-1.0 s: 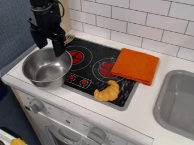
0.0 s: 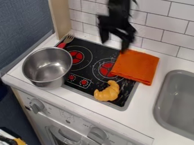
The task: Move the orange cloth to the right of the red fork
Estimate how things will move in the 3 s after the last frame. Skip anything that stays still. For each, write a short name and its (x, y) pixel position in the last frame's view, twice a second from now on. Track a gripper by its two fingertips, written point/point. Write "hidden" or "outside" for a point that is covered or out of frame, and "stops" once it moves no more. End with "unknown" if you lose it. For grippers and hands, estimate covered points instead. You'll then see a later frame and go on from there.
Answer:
orange cloth: (136, 66) (137, 66) (132, 64) (115, 58) (93, 53) (85, 51) (85, 51)
black robot gripper: (104, 42)/(123, 53) (119, 54)/(138, 63) (123, 58)/(141, 67) (107, 53)/(122, 61) (84, 49)/(97, 56) (76, 44)/(89, 51) (76, 34)/(90, 41)

